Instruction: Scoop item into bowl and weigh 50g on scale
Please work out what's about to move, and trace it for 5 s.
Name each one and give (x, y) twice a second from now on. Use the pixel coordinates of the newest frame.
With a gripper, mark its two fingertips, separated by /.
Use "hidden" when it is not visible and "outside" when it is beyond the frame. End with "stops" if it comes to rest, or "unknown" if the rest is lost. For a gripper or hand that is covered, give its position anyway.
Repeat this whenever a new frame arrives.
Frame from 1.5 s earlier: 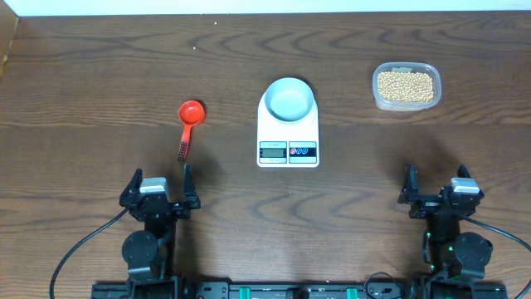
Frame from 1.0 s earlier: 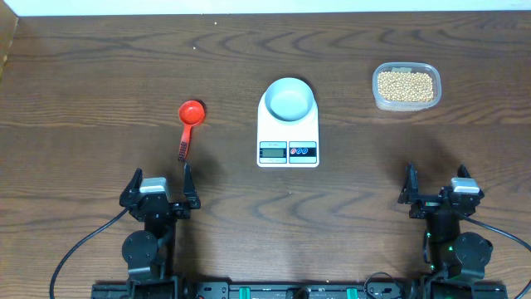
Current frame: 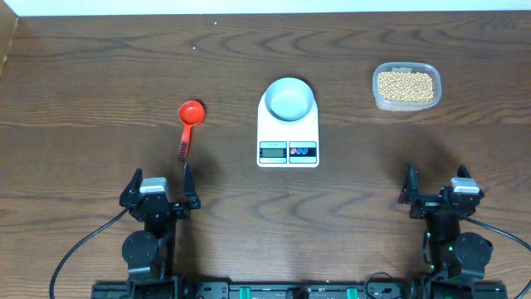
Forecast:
robot's left gripper: (142, 171)/(187, 168) (142, 171)/(187, 168) (142, 171)/(187, 168) (142, 171)/(187, 168) (142, 171)/(187, 168) (142, 171)/(187, 168) (142, 171)/(186, 168) (141, 171)/(186, 168) (135, 159)/(182, 157) (131, 147)/(178, 144) (125, 133)/(171, 130)

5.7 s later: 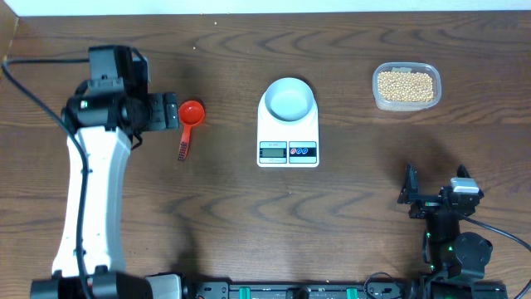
robot's left gripper: (124, 115)/(169, 113) (127, 102)/(170, 103) (137, 108)/(178, 109) (142, 107)/(181, 109) (148, 103)/(186, 104) (154, 108)/(190, 108) (157, 111)/(191, 112) (158, 115)/(192, 115) (163, 116)/(188, 117) (169, 116)/(182, 116) (173, 117)/(178, 117)

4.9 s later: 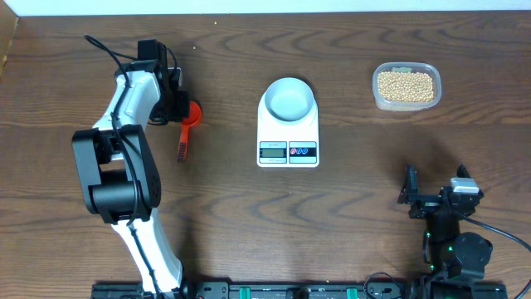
red measuring scoop: (187, 126) (186, 128) (184, 129) (182, 129) (179, 121) (176, 114) (173, 104) (172, 97) (173, 96) (177, 93) (180, 88)
robot's left gripper: (173, 117)/(179, 117) (172, 120)/(181, 120) (175, 120)/(178, 120) (176, 120)/(177, 120) (176, 119)/(177, 119) (165, 101)/(167, 101) (162, 103)/(163, 102) (154, 98)/(155, 97) (155, 99)/(155, 98) (160, 96)/(160, 95) (165, 94)/(165, 92)
robot's right gripper: (410, 165)/(457, 166) (410, 165)/(457, 166) (410, 165)/(457, 166) (410, 165)/(457, 166) (410, 165)/(457, 166) (410, 165)/(457, 166) (410, 165)/(457, 166) (410, 165)/(457, 166) (410, 165)/(458, 166) (408, 162)/(457, 161) (398, 111)/(441, 106)

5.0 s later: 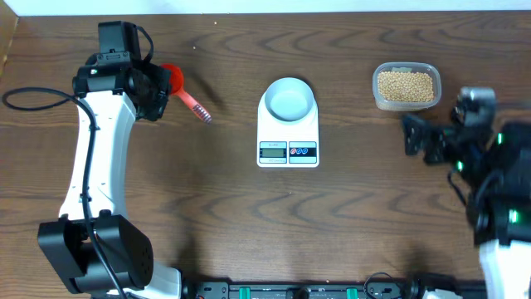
red measuring scoop: (180, 88) (197, 76) (222, 61) (264, 49) (282, 48) (293, 52) (296, 54) stops
robot's left gripper: (165, 94)/(165, 92) (185, 81)/(185, 80) (210, 68)/(210, 67) (251, 57)/(251, 55) (271, 56)/(271, 55) (283, 61)/(283, 59) (283, 61)/(283, 60) (286, 62)/(286, 61) (285, 65)/(285, 63) (285, 65)/(285, 63) (284, 78)/(286, 49)
robot's right gripper: (398, 111)/(441, 106) (366, 89)/(383, 73) (324, 74)/(343, 75) (307, 69)/(328, 72) (309, 68)/(328, 70) (311, 69)/(325, 70) (309, 72)/(320, 72) (309, 74)/(316, 74) stops

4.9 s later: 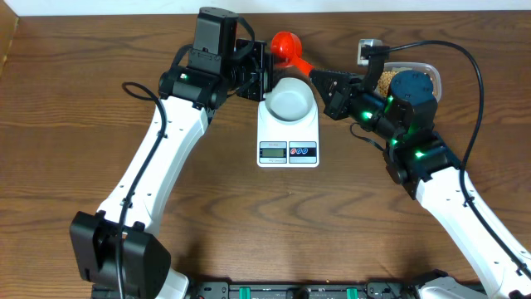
red measuring scoop: (298, 57) (299, 59) (324, 51) (349, 59) (357, 64) (365, 69) (370, 72) (376, 75) stops
robot's left gripper: (285, 68)/(285, 60) (283, 86)/(287, 39) (269, 76)/(272, 29) (247, 67)/(262, 27) (234, 78)/(267, 64) (205, 100)/(243, 100) (202, 100)/(236, 103) (221, 110)/(222, 111) (243, 121)/(244, 122) (250, 124)/(251, 125) (261, 144)/(262, 145)
robot's right gripper: (312, 74)/(312, 74) (314, 74)/(314, 74) (334, 65)/(334, 65) (356, 72)/(356, 72) (367, 73)/(367, 73) (371, 80)/(371, 80) (377, 86)/(377, 86) stops

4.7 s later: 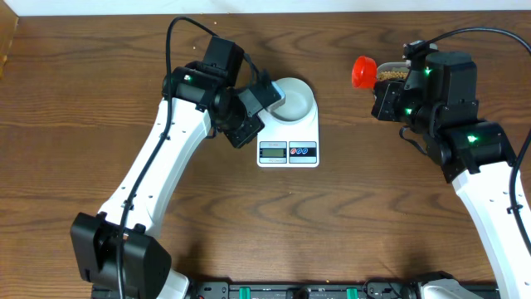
robot's left gripper: (256, 129)/(256, 131) (268, 153)/(268, 154) (277, 160)/(278, 162) (278, 160)/(278, 161) (285, 162)/(286, 163) (291, 151)/(291, 153) (291, 155)/(291, 156) (293, 150)/(294, 151) stops

